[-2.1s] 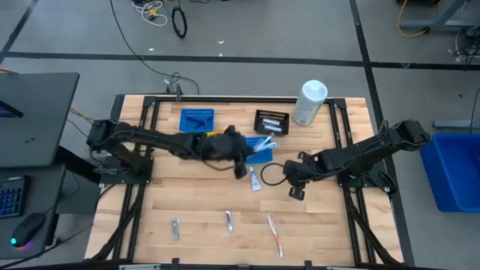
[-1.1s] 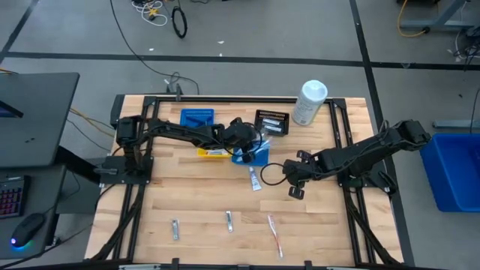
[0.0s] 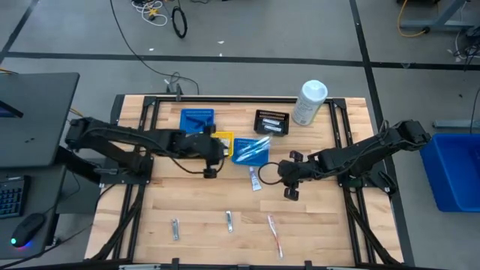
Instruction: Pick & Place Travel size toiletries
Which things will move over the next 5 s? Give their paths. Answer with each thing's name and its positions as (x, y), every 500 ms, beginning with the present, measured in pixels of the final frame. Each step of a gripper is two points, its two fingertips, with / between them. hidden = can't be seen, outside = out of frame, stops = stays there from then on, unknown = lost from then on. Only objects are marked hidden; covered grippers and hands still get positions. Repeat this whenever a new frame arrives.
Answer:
silver nail clipper: (229, 221) (229, 221) (229, 221) (229, 221) (230, 222) (229, 221) (245, 192) hidden hidden (271, 124) hidden
robot's left gripper: (229, 149)/(229, 154) (218, 165)/(219, 169) stops
robot's right gripper: (280, 181)/(281, 176) (262, 179)/(262, 174) (241, 199)/(239, 191) (228, 215)/(225, 207) (233, 226)/(226, 215) (232, 222)/(228, 215) (242, 204)/(241, 202) (271, 135)/(272, 132) (274, 120)/(275, 118) (275, 122)/(278, 118) (265, 126)/(270, 119)

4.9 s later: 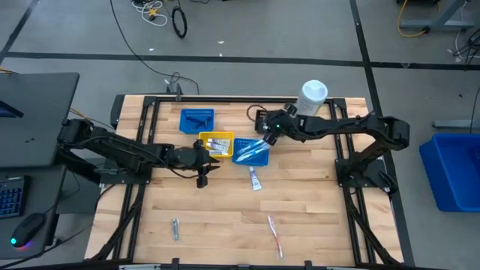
wrapped red toothbrush: (275, 236) (275, 236) (275, 236) (275, 236) (275, 236) (279, 232) (280, 223) (266, 187) (256, 150) stops
robot's right gripper: (268, 123)/(273, 116) (259, 167)/(263, 160) (277, 213)/(281, 205) (269, 220)/(273, 213) (268, 221)/(273, 213) (268, 222)/(270, 218) (266, 220)/(267, 217) (250, 186)/(251, 182) (247, 141)/(247, 137) (245, 148)/(244, 145) (243, 153)/(242, 144)

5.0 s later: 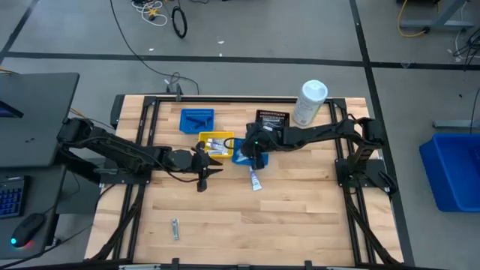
small white toothpaste tube: (255, 178) (255, 178) (255, 178) (253, 183) (249, 186) (240, 185) (236, 184) (235, 184) (235, 184) (229, 175) (222, 163)
robot's left gripper: (222, 165)/(223, 169) (221, 165)/(222, 169) (221, 164)/(222, 168) (222, 164)/(223, 168) (223, 167)/(223, 171) (223, 177)/(223, 182) (229, 178)/(229, 186) (231, 177)/(230, 185) (230, 181)/(230, 185) (230, 181)/(230, 184) (228, 176)/(229, 179)
robot's right gripper: (243, 153)/(242, 144) (248, 175)/(249, 164) (254, 188)/(260, 179) (255, 186)/(259, 177) (253, 193)/(253, 191) (246, 187)/(246, 186) (242, 187)/(243, 186) (240, 187)/(240, 186) (240, 187)/(240, 185) (240, 185)/(240, 184) (241, 183)/(243, 176)

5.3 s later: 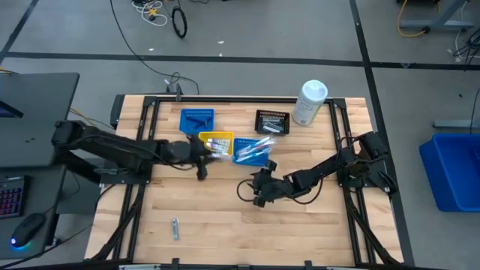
silver nail clipper: (175, 229) (175, 229) (175, 229) (175, 229) (175, 229) (175, 229) (176, 229) (184, 226) (209, 203) (225, 182) (229, 183)
robot's left gripper: (219, 157)/(220, 160) (211, 139)/(214, 141) (215, 138)/(219, 143) (226, 165)/(226, 172) (207, 211)/(203, 220) (181, 220)/(175, 227) (179, 225)/(173, 230) (180, 225)/(179, 226) (211, 201)/(211, 203) (226, 181)/(226, 183) (229, 183)/(229, 185)
robot's right gripper: (248, 183)/(250, 174) (247, 185)/(250, 176) (247, 187)/(249, 179) (246, 188)/(249, 180) (246, 188)/(248, 180) (246, 187)/(248, 180) (246, 187)/(248, 180) (246, 187)/(248, 180) (237, 187)/(239, 180) (234, 191)/(237, 178) (233, 186)/(234, 175)

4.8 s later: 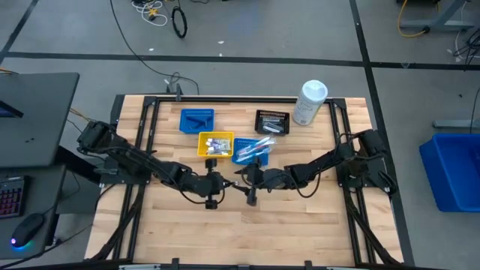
silver nail clipper: (229, 183) (229, 183) (233, 184) (246, 178) (267, 138) (271, 129) stops
robot's left gripper: (229, 183)/(229, 186) (229, 183)/(230, 185) (230, 182)/(230, 186) (230, 181)/(230, 187) (230, 179)/(231, 185) (230, 177)/(231, 184) (230, 177)/(231, 183) (229, 178)/(230, 185) (206, 153)/(207, 160) (182, 141)/(184, 147) (177, 150)/(176, 156)
robot's right gripper: (233, 185)/(235, 172) (233, 185)/(233, 179) (234, 185)/(234, 183) (247, 182)/(248, 179) (274, 134)/(275, 132) (276, 120)/(279, 119) (274, 128)/(279, 125) (266, 128)/(271, 123) (284, 144)/(285, 141) (298, 149)/(298, 145) (304, 159)/(303, 155)

